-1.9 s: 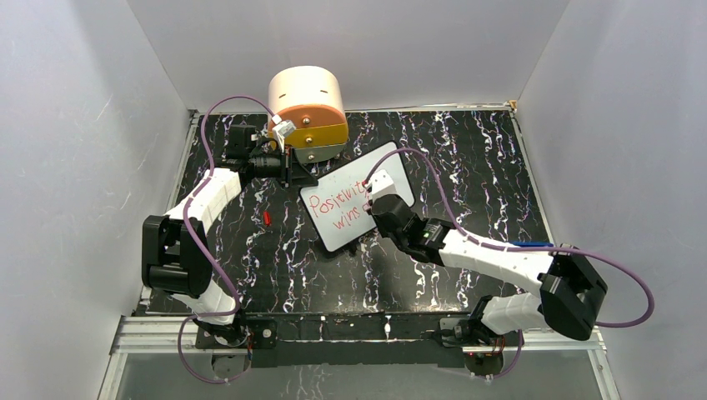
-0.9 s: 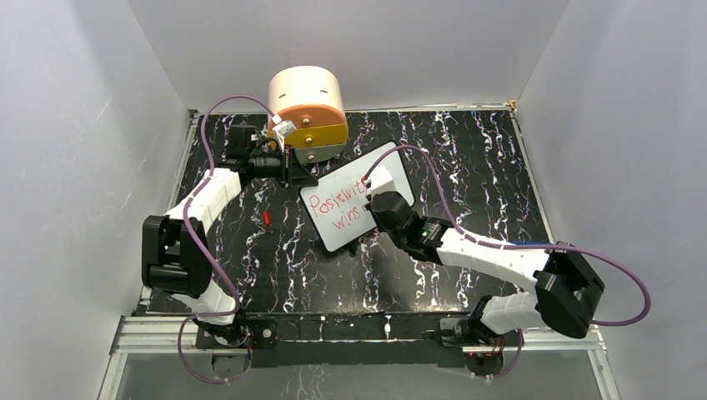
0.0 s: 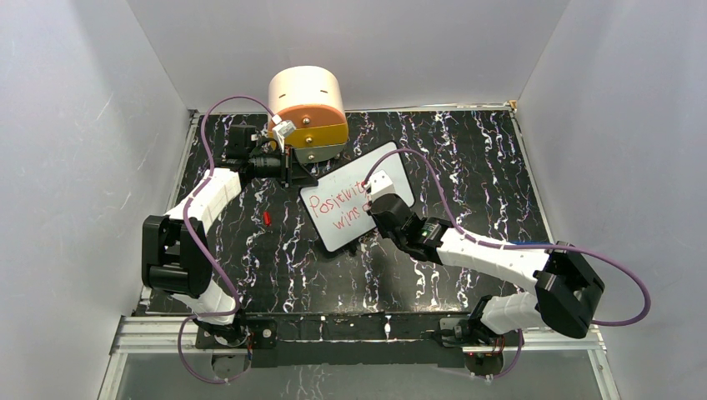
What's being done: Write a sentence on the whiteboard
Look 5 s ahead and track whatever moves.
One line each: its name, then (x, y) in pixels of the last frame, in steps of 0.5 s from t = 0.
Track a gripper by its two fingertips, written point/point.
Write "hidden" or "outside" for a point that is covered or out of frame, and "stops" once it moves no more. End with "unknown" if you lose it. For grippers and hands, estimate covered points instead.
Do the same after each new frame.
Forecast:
white marker pen: (372, 207) (373, 207) (375, 207) (379, 207) (381, 205) (398, 205) (410, 205) (419, 206) (427, 207) stops
robot's left gripper: (318, 182)/(318, 183) (318, 182)/(318, 183) (318, 182)/(318, 183) (318, 182)/(318, 183) (318, 183)/(318, 183) (316, 182)/(318, 183) (292, 168)/(311, 173) (253, 186)/(283, 177) (247, 219)/(271, 210) (255, 221)/(267, 216) (261, 223)/(267, 220)
robot's right gripper: (382, 215)/(384, 214) (382, 215)/(384, 214) (385, 216)/(388, 215) (387, 213)/(390, 211) (387, 211)/(389, 210) (399, 205)/(402, 204) (414, 207)/(417, 206) (424, 208)/(427, 207) (429, 211)/(432, 211) stops

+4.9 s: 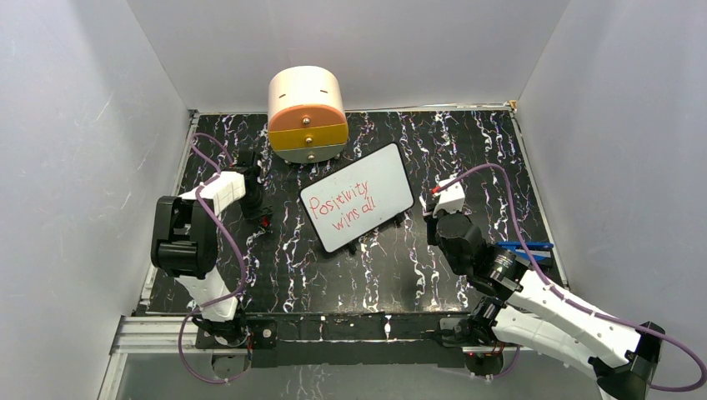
white marker pen: (426, 209) (425, 210) (419, 213) (401, 214) (373, 215) (352, 212) (351, 200) (350, 195) stops
red marker cap: (266, 221) (265, 220) (267, 221) (270, 206) (286, 182) (314, 170) (326, 171) (331, 172) stops
robot's left gripper: (261, 223)/(267, 221) (261, 220)/(268, 217) (263, 219)/(266, 218) (267, 204)/(269, 203) (280, 176)/(282, 174) (315, 169)/(316, 167) (328, 169)/(329, 167) (331, 171)/(332, 170) stops
robot's right gripper: (428, 213)/(431, 212) (426, 214)/(429, 213) (424, 215)/(427, 214) (406, 218)/(409, 217) (374, 220)/(377, 218) (355, 216)/(357, 214) (356, 206)/(358, 204) stops

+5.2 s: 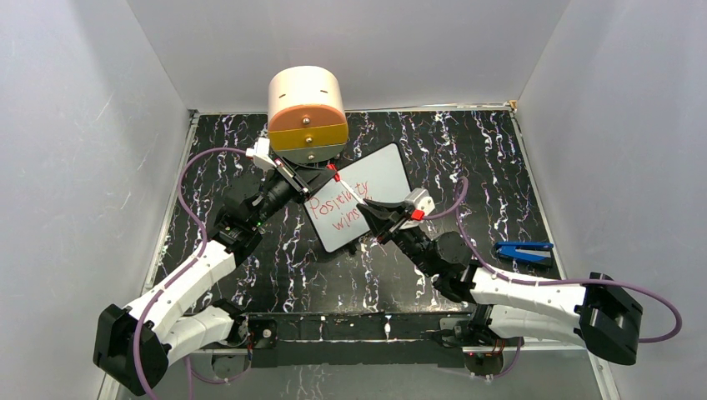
red marker cap: (335, 173) (335, 173) (335, 174) (338, 175) (343, 172) (345, 170) (344, 174) (343, 181) (342, 187) (342, 189) (340, 181)
robot's left gripper: (334, 172)/(335, 170) (334, 172)/(335, 171) (335, 173)/(336, 171) (338, 175)/(339, 173) (346, 175)/(346, 173) (347, 170)/(348, 169) (336, 186)/(345, 181) (333, 172)/(339, 167) (341, 174)/(344, 170) (345, 177)/(346, 176) (344, 169)/(345, 168)

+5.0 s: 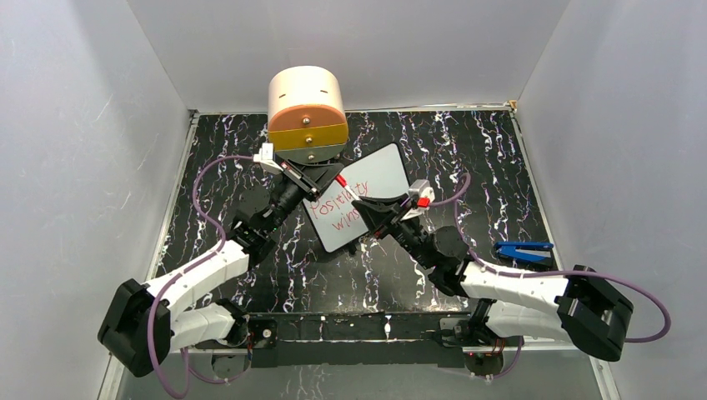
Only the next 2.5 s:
white marker pen: (351, 193) (361, 190) (409, 197) (439, 227) hidden (434, 246)
red marker cap: (340, 180) (350, 176) (405, 182) (441, 213) hidden (430, 261)
robot's left gripper: (345, 168)/(345, 167) (349, 186)/(353, 183) (301, 190)/(326, 185) (257, 201)/(286, 198) (237, 206)/(267, 201) (218, 207)/(248, 201)
robot's right gripper: (355, 197)/(357, 195) (365, 196)/(367, 194) (410, 200)/(413, 200) (441, 234)/(444, 235) (435, 239)/(452, 247) (450, 205)/(481, 218)

